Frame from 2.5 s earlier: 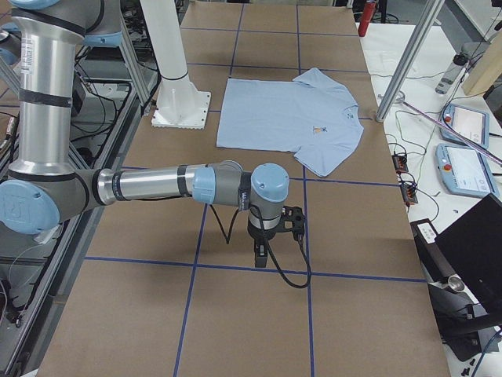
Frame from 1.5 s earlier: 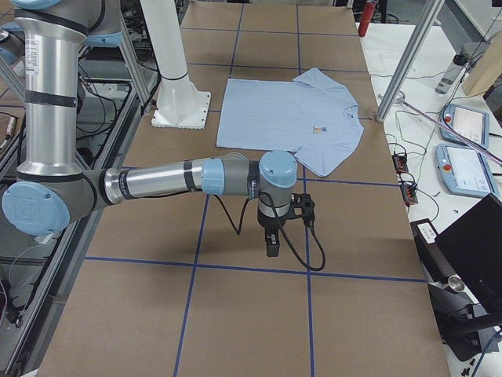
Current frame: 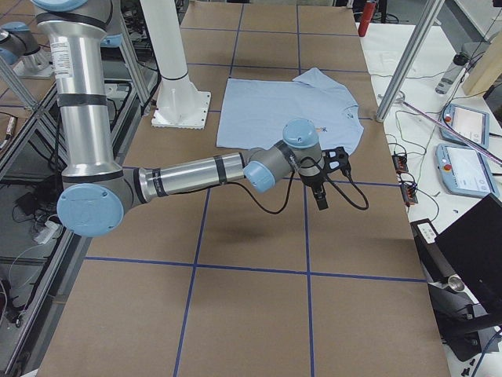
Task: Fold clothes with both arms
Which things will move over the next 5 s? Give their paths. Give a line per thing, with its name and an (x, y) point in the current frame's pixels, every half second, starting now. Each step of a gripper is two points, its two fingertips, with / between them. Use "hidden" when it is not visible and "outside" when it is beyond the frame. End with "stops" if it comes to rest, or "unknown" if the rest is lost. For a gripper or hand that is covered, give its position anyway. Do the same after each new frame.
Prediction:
robot's right gripper: (317, 184)/(324, 207) (332, 156)/(333, 176) (333, 164)/(334, 179) (326, 168)/(327, 180) (325, 173)/(325, 177) (328, 170)/(328, 170) (325, 140)/(325, 140) (321, 129)/(321, 129) (323, 126)/(323, 127) (323, 127)/(323, 127) (326, 118)/(325, 123)

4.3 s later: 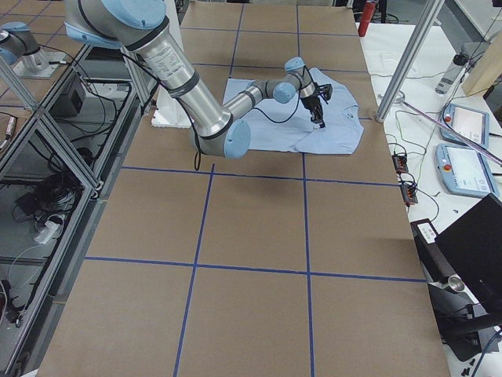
robot's left gripper: outside outside outside outside (310, 20)/(307, 25) (312, 49)/(312, 53) (315, 62)/(315, 66) (313, 69)/(313, 73) (313, 71)/(313, 74) (313, 72)/(313, 72) (314, 78)/(315, 78)
robot's right gripper: (323, 127)/(323, 127) (324, 126)/(324, 126) (330, 112)/(329, 121) (344, 106)/(346, 120) (350, 133)/(359, 151) (345, 149)/(354, 170) stops

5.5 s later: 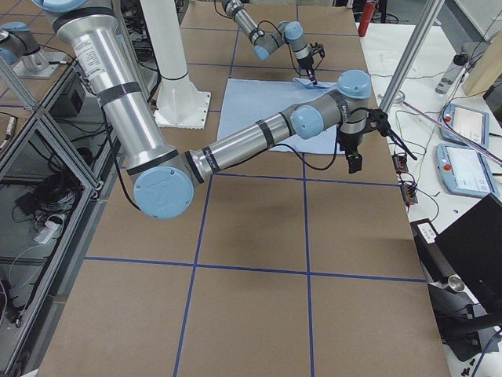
robot's left gripper: (314, 86)/(314, 87) (316, 91)/(316, 91) (315, 89)/(316, 92) (303, 76)/(303, 83) (276, 70)/(275, 76) (254, 71)/(253, 76) (240, 77)/(240, 81) (233, 78)/(233, 83) (228, 80)/(228, 84) stops
robot's right gripper: (343, 151)/(352, 172) (343, 151)/(352, 172) (342, 152)/(351, 172) (319, 149)/(325, 170) (279, 140)/(278, 160) (245, 141)/(240, 159) (236, 136)/(230, 151) (236, 130)/(230, 144) stops

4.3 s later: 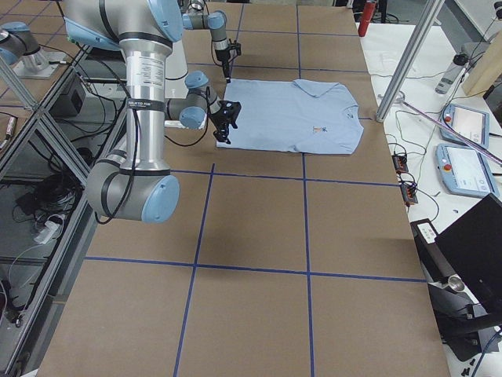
robot's left gripper: (228, 80)/(228, 84) (228, 80)/(228, 84) (228, 81)/(228, 85) (228, 83)/(228, 83) (231, 81)/(231, 81) (234, 80)/(234, 80) (235, 80)/(235, 80) (235, 80)/(235, 80) (235, 80)/(235, 80) (234, 79)/(234, 79) (226, 62)/(226, 62)
robot's right gripper: (236, 129)/(230, 144) (236, 129)/(230, 144) (236, 129)/(230, 144) (236, 129)/(230, 144) (233, 132)/(226, 145) (227, 137)/(220, 149) (224, 138)/(218, 149) (223, 139)/(219, 147) (221, 144)/(221, 146) (217, 139)/(217, 140) (218, 119)/(218, 120)

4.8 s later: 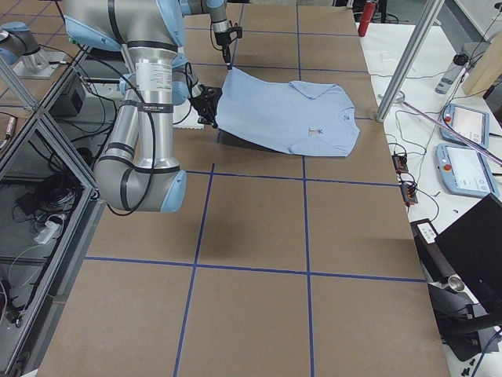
light blue t-shirt: (288, 115) (294, 117) (300, 118) (306, 119) (309, 119) (312, 119) stops
robot's left gripper: (229, 70)/(229, 70) (231, 52)/(231, 52) (266, 51)/(266, 51) (294, 52)/(294, 52) (315, 64)/(315, 64) (327, 71)/(327, 71) (329, 78)/(329, 78) (324, 84)/(324, 85) (325, 83)/(325, 83) (328, 79)/(328, 79) (321, 66)/(318, 75)
robot's right gripper: (217, 127)/(216, 127) (227, 109)/(227, 109) (257, 109)/(257, 109) (296, 122)/(296, 122) (325, 133)/(325, 134) (335, 139)/(335, 139) (336, 145)/(336, 145) (334, 146)/(334, 147) (333, 147)/(333, 147) (333, 147)/(333, 148) (336, 135)/(336, 145)

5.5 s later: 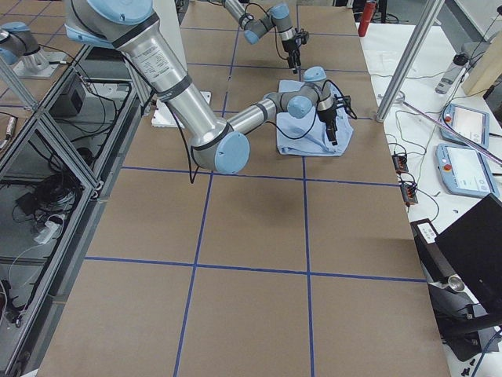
light blue t-shirt: (314, 119) (314, 119) (314, 119) (314, 119) (313, 116) (311, 112) (314, 107) (318, 103) (323, 98) stops
robot's left gripper: (297, 69)/(294, 76) (288, 79)/(286, 82) (286, 81)/(284, 85) (283, 84)/(282, 86) (282, 84)/(282, 84) (293, 75)/(293, 75) (320, 64)/(320, 64) (339, 64)/(339, 64) (338, 58)/(335, 65) (336, 56)/(332, 66) (335, 57)/(331, 67)
robot's right gripper: (335, 132)/(335, 145) (335, 133)/(335, 145) (335, 133)/(335, 145) (335, 133)/(335, 145) (335, 132)/(335, 145) (335, 132)/(335, 145) (335, 132)/(335, 145) (336, 130)/(336, 143) (331, 123)/(327, 135) (320, 119)/(314, 129) (316, 119)/(311, 127)

